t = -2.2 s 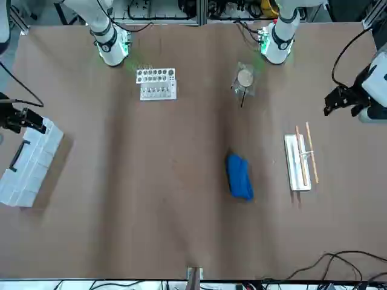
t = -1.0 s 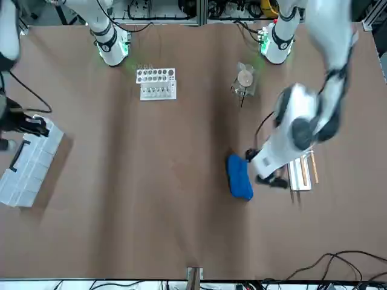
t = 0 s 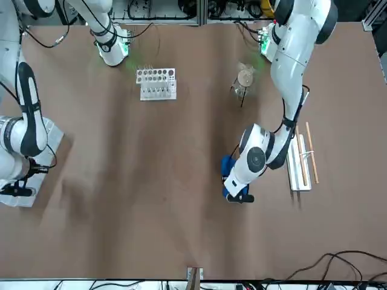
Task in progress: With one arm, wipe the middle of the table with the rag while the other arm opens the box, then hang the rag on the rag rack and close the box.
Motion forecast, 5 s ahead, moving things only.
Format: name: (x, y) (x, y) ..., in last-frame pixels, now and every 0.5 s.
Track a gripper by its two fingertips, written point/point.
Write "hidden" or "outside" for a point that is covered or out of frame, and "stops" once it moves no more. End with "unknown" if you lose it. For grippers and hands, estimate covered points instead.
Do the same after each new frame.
blue rag: (234, 178) (214, 182) (189, 187) (176, 191) (180, 185) (193, 174) (217, 172) (256, 163) (295, 151) (312, 152) (314, 159)
translucent plastic box with black handle: (30, 162) (30, 162) (29, 162) (26, 159) (23, 156) stops
left gripper: (25, 166)/(18, 164) (22, 162)/(17, 162) (15, 160)/(11, 160) (8, 158)/(4, 159) outside (7, 147)/(1, 147) outside (21, 162)/(2, 162) (38, 149)/(13, 149) (46, 140)/(19, 140) (47, 135)/(21, 135)
right gripper: (228, 176)/(232, 179) (208, 177)/(212, 181) (185, 179)/(188, 183) (174, 180)/(176, 185) (177, 177)/(179, 181) (189, 171)/(192, 175) (213, 170)/(217, 173) (250, 164)/(253, 168) (290, 150)/(294, 154) (309, 150)/(312, 154) (313, 160)/(316, 164)

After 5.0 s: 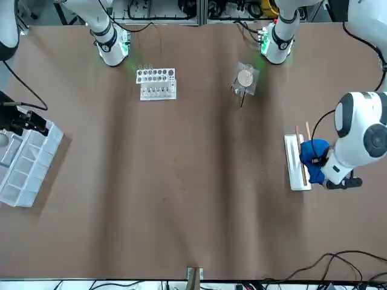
translucent plastic box with black handle: (24, 157) (24, 157) (24, 157) (24, 157) (24, 157) (24, 157) (23, 156) (27, 160) stops
left gripper: (47, 135)/(21, 135) (36, 133)/(12, 132) outside outside outside outside outside (16, 157)/(13, 159) (22, 162)/(17, 165) (26, 159)/(17, 163) (30, 155)/(17, 158)
right gripper: (313, 160)/(316, 164) (312, 163)/(316, 166) (305, 162)/(310, 167) (308, 161)/(317, 167) (329, 156)/(353, 154) (342, 127)/(369, 126) (340, 123)/(368, 123) (339, 127)/(367, 126) stops

